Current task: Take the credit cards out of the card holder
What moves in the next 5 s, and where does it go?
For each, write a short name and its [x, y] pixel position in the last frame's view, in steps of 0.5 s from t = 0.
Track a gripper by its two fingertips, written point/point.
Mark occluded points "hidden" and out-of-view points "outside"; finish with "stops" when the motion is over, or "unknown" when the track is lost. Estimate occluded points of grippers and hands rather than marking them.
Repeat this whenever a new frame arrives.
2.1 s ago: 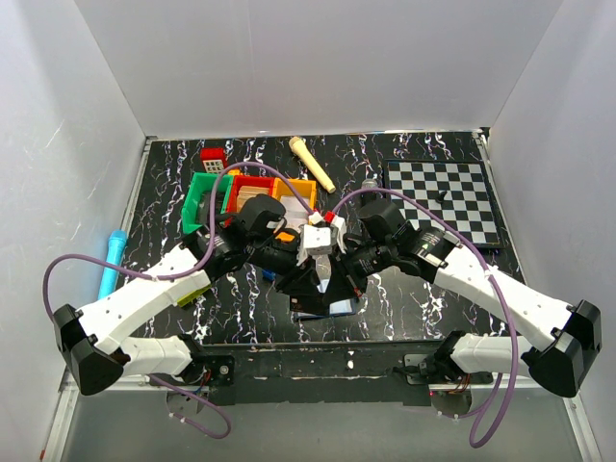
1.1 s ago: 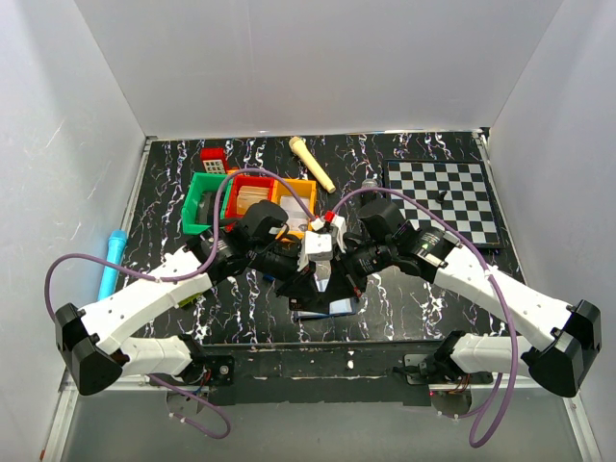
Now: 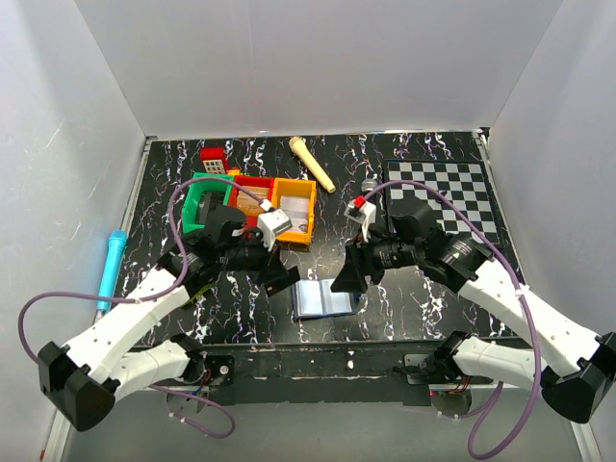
green, red and orange bin set: [250, 207] [250, 207] [250, 207] [250, 207] [250, 207] [250, 207] [250, 207] [252, 207] [266, 211] [280, 214] [293, 216]
black credit card: [282, 281] hidden hidden hidden hidden [240, 193] [235, 201] [237, 209] [241, 214] [245, 219] [248, 225]
robot's left gripper: [288, 273]/[289, 274] [262, 239]/[263, 240] [234, 202]/[235, 203] [214, 189]/[215, 190] [217, 196]/[218, 197] [242, 188]/[243, 189] [233, 194]/[235, 194] [234, 200]/[236, 200] [235, 203]/[236, 204] [239, 206]/[241, 206] [250, 213]/[251, 214]
robot's right gripper: [330, 287]/[339, 277] [331, 285]/[339, 276] [332, 296]/[337, 289] [338, 299]/[343, 292] [338, 300]/[347, 289] [327, 241]/[351, 237] [309, 212]/[332, 211] [306, 214]/[322, 213] [315, 216]/[322, 216] [339, 222]/[343, 222] [356, 224]/[360, 224]

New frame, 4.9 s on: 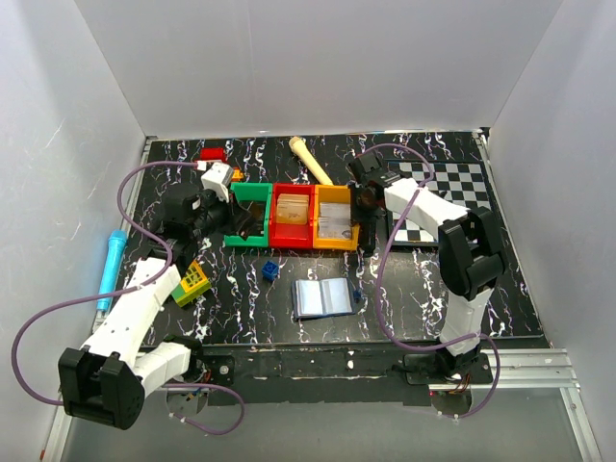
green, red and orange bin set: [292, 217] [301, 213] [301, 213] [301, 213] [301, 213] [301, 213] [301, 213] [302, 213] [302, 213] [302, 211] [301, 207]
black credit card: [247, 225] [251, 225] [253, 223] [258, 221] [258, 222] [258, 222] [258, 223] [258, 223] [259, 222] [258, 217] [258, 211]
robot's left gripper: [249, 212]/[250, 213] [253, 217]/[254, 217] [257, 217]/[259, 218] [262, 211]/[262, 213] [262, 214]/[262, 216] [264, 212]/[264, 214] [264, 222]/[264, 224] [265, 227]/[265, 229] [266, 222]/[266, 223] [264, 215]/[264, 216] [259, 211]/[259, 212]
robot's right gripper: [355, 224]/[358, 224] [363, 222]/[366, 222] [359, 212]/[374, 213] [344, 250]/[357, 249] [352, 274]/[363, 271] stops

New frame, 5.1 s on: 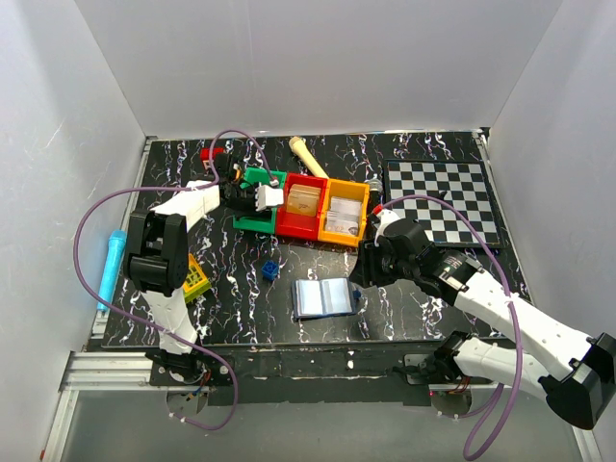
robot's left gripper: [259, 212]/[259, 213] [260, 211]/[260, 212] [260, 208]/[259, 211] [261, 203]/[261, 208] [264, 197]/[264, 203] [252, 163]/[274, 192] [254, 215]/[285, 214] [273, 259]/[302, 251] [292, 273]/[321, 271] [303, 273]/[320, 271] [311, 288]/[333, 287]
robot's right gripper: [350, 277]/[361, 275] [350, 278]/[361, 275] [350, 278]/[361, 275] [350, 278]/[361, 275] [350, 278]/[361, 275] [353, 279]/[370, 276] [356, 291]/[374, 287] [355, 294]/[366, 291] [361, 292]/[361, 292] [356, 292]/[356, 292] [353, 291]/[353, 291]

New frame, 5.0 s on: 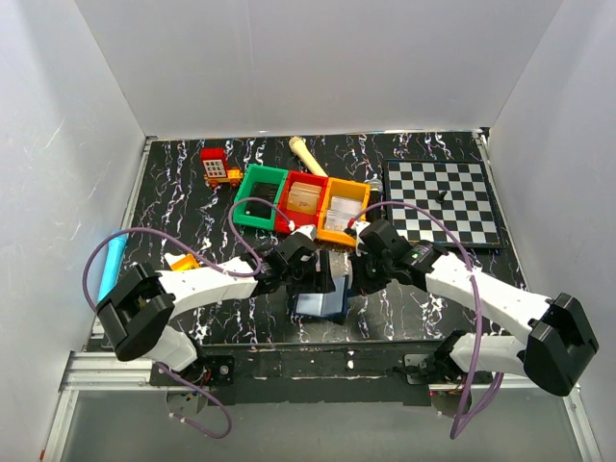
robot's left gripper: [312, 288]/[334, 288] [320, 288]/[341, 290] [320, 289]/[338, 290] [316, 287]/[336, 288] [313, 285]/[333, 285] [304, 286]/[335, 288] [306, 270]/[327, 270] [315, 288]/[321, 288] [313, 287]/[319, 288] [309, 294]/[311, 295] [306, 300]/[307, 300]
robot's right gripper: [353, 291]/[353, 291] [351, 290]/[351, 290] [351, 290]/[351, 290] [352, 289]/[352, 289] [352, 289]/[352, 289] [352, 289]/[352, 289] [354, 290]/[354, 290] [360, 293]/[367, 291] [346, 282]/[353, 281] [335, 296]/[340, 296] [337, 297]/[341, 297]

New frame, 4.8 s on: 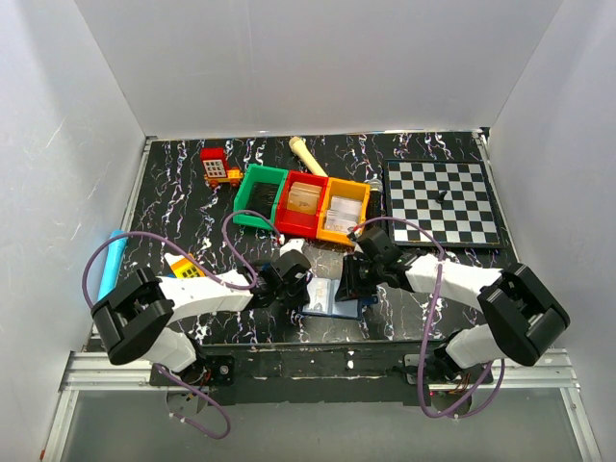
robot's right gripper: [336, 298]/[341, 298] [338, 295]/[342, 295] [337, 290]/[345, 290] [326, 286]/[336, 288] [323, 287]/[332, 288] [322, 287]/[330, 289] [322, 290]/[330, 292] [322, 290]/[329, 292] [321, 288]/[328, 291] [318, 289]/[325, 292] [317, 290]/[323, 292]

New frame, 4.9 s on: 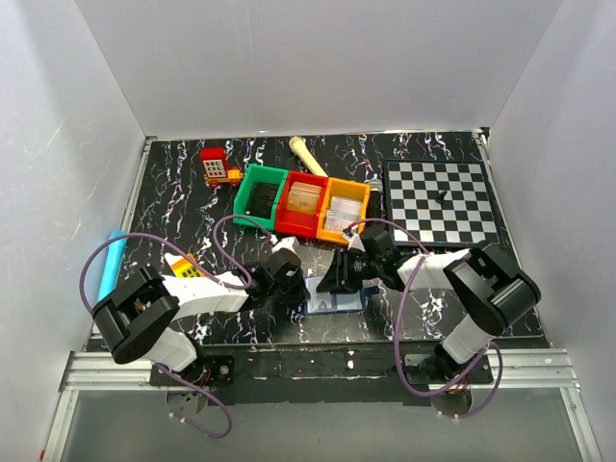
robot's left gripper: [308, 295]/[310, 295] [309, 295]/[310, 295] [310, 296]/[312, 295] [311, 295]/[312, 295] [311, 296]/[312, 295] [313, 295]/[314, 295] [315, 295]/[316, 295] [317, 296]/[319, 296] stops

